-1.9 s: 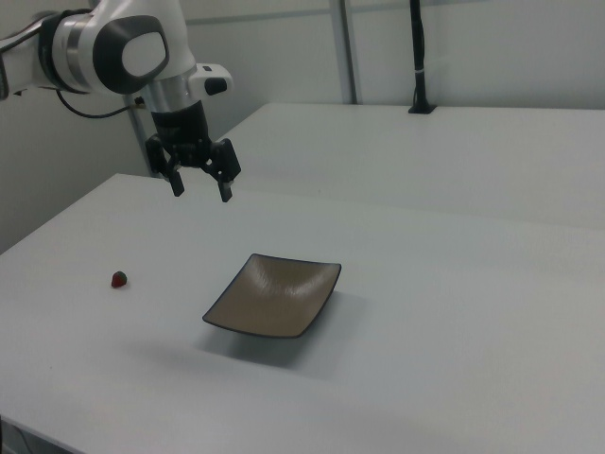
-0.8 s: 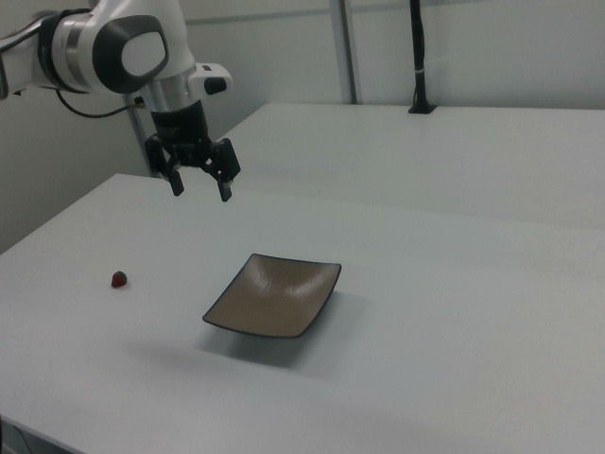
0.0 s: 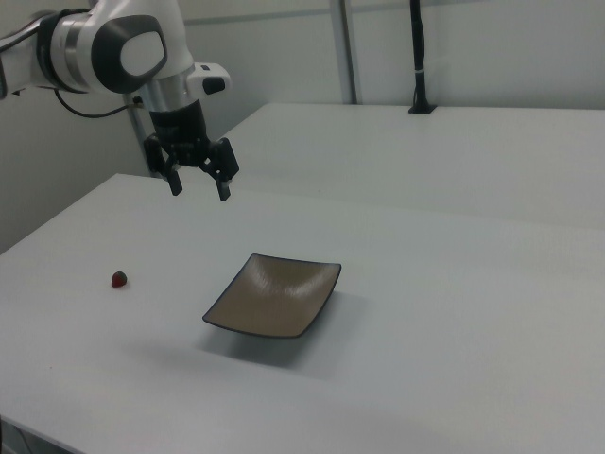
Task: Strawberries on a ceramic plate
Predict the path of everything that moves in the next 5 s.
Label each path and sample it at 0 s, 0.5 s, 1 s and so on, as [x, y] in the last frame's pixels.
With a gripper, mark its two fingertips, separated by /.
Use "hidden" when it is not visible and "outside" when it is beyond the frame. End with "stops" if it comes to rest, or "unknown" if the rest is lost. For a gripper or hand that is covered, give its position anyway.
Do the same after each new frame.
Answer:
red strawberry: [119, 280] [119, 280] [119, 280] [119, 280] [119, 280] [119, 280] [119, 280] [119, 280] [123, 274] [127, 269] [136, 262]
gripper: [225, 198]/[181, 194] [192, 187]/[149, 183] [145, 181]/[107, 175] [113, 197]/[80, 187] [117, 226]/[87, 217] [124, 249]/[97, 239] [130, 270]/[105, 261] [133, 282]/[110, 273] [127, 286]/[116, 281] [129, 281]/[120, 277] [135, 267]/[126, 263]

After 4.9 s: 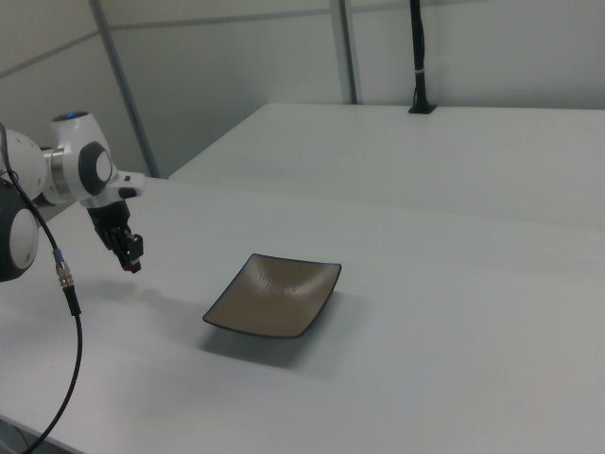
red strawberry: [130, 265] [152, 256] [175, 247] [203, 253] [234, 273] [259, 287] [275, 296] [275, 302] [272, 301] [269, 300] [268, 299]
gripper: [137, 271]/[128, 267] [134, 255]/[125, 249] [169, 250]/[159, 242] [217, 259]/[207, 249] [240, 282]/[231, 271] [265, 304]/[257, 292] [280, 307]/[273, 296] [284, 314]/[271, 292] [283, 302]/[261, 271] [257, 250]/[226, 228] [229, 198]/[194, 180]

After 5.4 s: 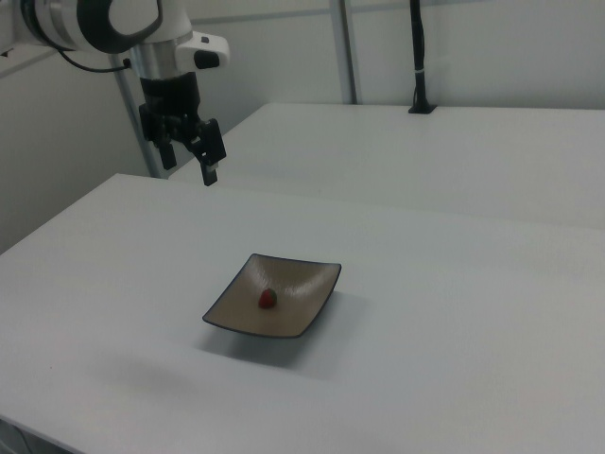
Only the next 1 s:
gripper: [211, 183]/[174, 169] [222, 189]/[180, 183] [229, 194]/[187, 189]

